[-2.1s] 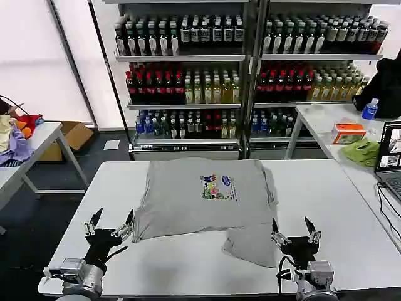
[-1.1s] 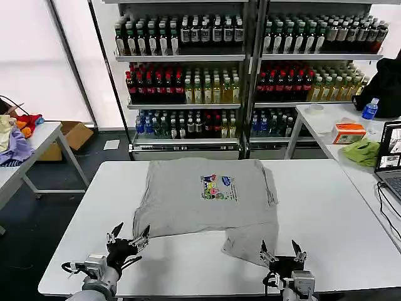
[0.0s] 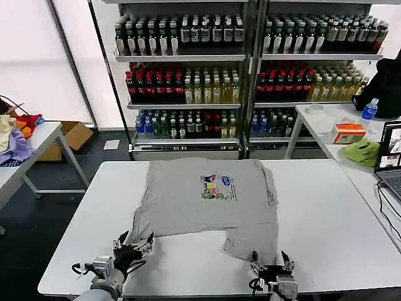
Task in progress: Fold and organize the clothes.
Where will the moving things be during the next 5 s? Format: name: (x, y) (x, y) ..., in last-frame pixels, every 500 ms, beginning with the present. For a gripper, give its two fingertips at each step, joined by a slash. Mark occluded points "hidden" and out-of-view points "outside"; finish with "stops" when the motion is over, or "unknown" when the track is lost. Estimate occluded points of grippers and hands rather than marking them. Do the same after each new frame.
grey printed shirt: (211, 203) (211, 203) (211, 203) (210, 200) (210, 194) (210, 188) (210, 185) stops
robot's left gripper: (135, 231)/(153, 232) (145, 236)/(145, 236) (148, 237)/(148, 237) (149, 228)/(149, 228) (147, 213)/(147, 213) (154, 198)/(154, 198) (154, 186)/(154, 186) (142, 182)/(161, 183) (140, 182)/(158, 182) (140, 190)/(159, 190) (140, 197)/(159, 197)
robot's right gripper: (256, 251)/(276, 251) (266, 253)/(266, 253) (266, 252)/(266, 252) (269, 229)/(269, 229) (277, 200)/(277, 200) (271, 183)/(271, 183) (261, 173)/(261, 173) (244, 172)/(264, 171) (243, 170)/(263, 171) (258, 180)/(278, 181) (266, 189)/(287, 191)

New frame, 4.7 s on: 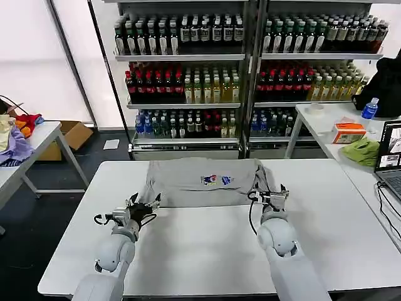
grey printed shirt: (211, 183) (211, 183) (211, 183) (211, 183) (211, 185) (211, 191) (213, 200) (217, 217) (220, 231) stops
robot's left gripper: (142, 193)/(161, 193) (138, 197)/(157, 198) (136, 199)/(155, 200) (147, 202)/(147, 202) (150, 205)/(150, 205) (149, 204)/(149, 204) (143, 216)/(143, 216) (142, 245)/(142, 245) (134, 266)/(158, 271) (132, 259)/(157, 264) (127, 241)/(152, 244)
robot's right gripper: (265, 185)/(286, 186) (265, 190)/(286, 191) (264, 192)/(279, 193) (272, 198)/(272, 198) (271, 202)/(271, 202) (275, 199)/(275, 199) (284, 217)/(284, 217) (298, 243)/(298, 243) (288, 258)/(315, 260) (288, 251)/(314, 253) (279, 235)/(303, 235)

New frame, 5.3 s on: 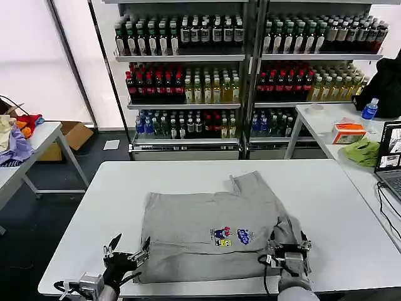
grey printed shirt: (220, 233) (220, 233) (220, 233) (220, 233) (220, 233) (220, 233) (220, 233) (220, 233) (221, 235) (223, 241) (224, 248)
robot's left gripper: (126, 234)/(150, 237) (130, 222)/(152, 225) (134, 208)/(155, 211) (143, 191)/(162, 193) (146, 188)/(164, 190) (158, 195)/(158, 195) (159, 200)/(159, 200) (158, 194)/(158, 194) (152, 194)/(152, 194) (152, 212)/(152, 212) (154, 227)/(154, 227)
robot's right gripper: (270, 223)/(293, 223) (261, 198)/(282, 197) (257, 181)/(277, 181) (249, 169)/(267, 170) (244, 172)/(262, 173) (252, 177)/(252, 177) (254, 181)/(254, 181) (257, 175)/(257, 175) (263, 174)/(263, 174) (282, 189)/(282, 189) (295, 216)/(295, 216)

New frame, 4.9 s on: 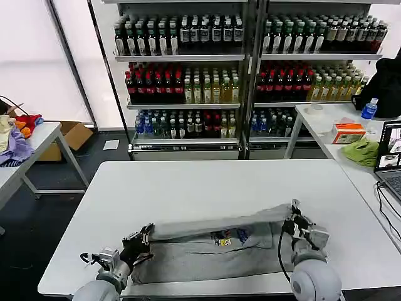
grey printed shirt: (224, 247) (223, 250) (223, 251) (223, 251) (223, 251) (223, 251) (224, 251) (191, 248) (136, 241) (124, 240) (140, 241)
robot's left gripper: (153, 224)/(153, 224) (152, 232)/(152, 232) (143, 232)/(164, 236) (138, 230)/(160, 234) (132, 234)/(154, 236) (138, 239)/(155, 239) (153, 246)/(153, 246) (147, 242)/(147, 242) (74, 221)/(74, 221) (63, 215)/(63, 215) (137, 225)/(137, 225)
robot's right gripper: (295, 210)/(295, 210) (299, 232)/(299, 232) (286, 235)/(310, 238) (289, 233)/(314, 236) (292, 210)/(320, 213) (290, 205)/(318, 208) (293, 201)/(321, 204) (291, 196)/(318, 199) (285, 191)/(312, 194) (289, 194)/(316, 197) (294, 202)/(322, 206)

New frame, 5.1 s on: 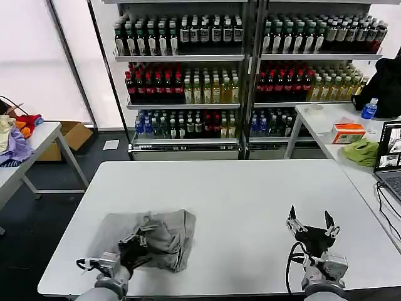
grey printed shirt: (143, 241) (157, 240) (161, 240) (162, 240) (163, 240) (163, 240) (163, 240) (156, 239) (128, 235) (92, 230) (94, 227)
robot's left gripper: (148, 225)/(148, 225) (182, 225)/(182, 225) (188, 228)/(209, 234) (187, 214)/(207, 213) (136, 214)/(157, 212) (125, 222)/(146, 222) (137, 230)/(137, 230) (137, 231)/(137, 231) (88, 224)/(88, 224) (19, 208)/(19, 208) (116, 215)/(116, 215)
robot's right gripper: (294, 204)/(323, 208) (296, 210)/(324, 215) (291, 210)/(319, 214) (287, 208)/(314, 211) (281, 203)/(307, 205) (282, 202)/(308, 204) (283, 201)/(309, 203) (283, 199)/(310, 201) (276, 196)/(302, 197) (274, 195)/(300, 197) (285, 202)/(311, 205)

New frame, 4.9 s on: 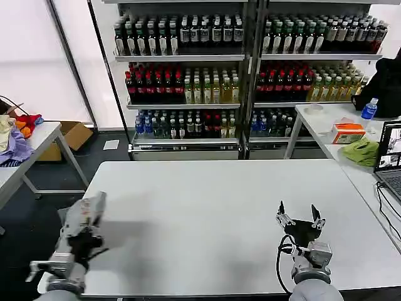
grey printed shirt: (80, 226) (150, 230) (173, 228) (184, 230) (184, 230) (184, 230) (189, 230) (215, 229) (234, 226) (243, 225) (243, 225)
robot's left gripper: (91, 212)/(91, 212) (179, 214)/(179, 214) (195, 207)/(216, 211) (169, 196)/(190, 197) (132, 201)/(155, 198) (119, 206)/(142, 203) (117, 208)/(140, 205) (117, 208)/(140, 204) (119, 211)/(142, 207) (121, 213)/(144, 210) (123, 216)/(147, 212)
robot's right gripper: (283, 199)/(309, 202) (286, 209)/(313, 212) (278, 213)/(304, 216) (251, 211)/(274, 214) (218, 215)/(238, 217) (217, 223)/(217, 223) (222, 222)/(222, 222) (246, 215)/(246, 215) (267, 210)/(289, 211) (261, 205)/(284, 203) (241, 210)/(262, 205)

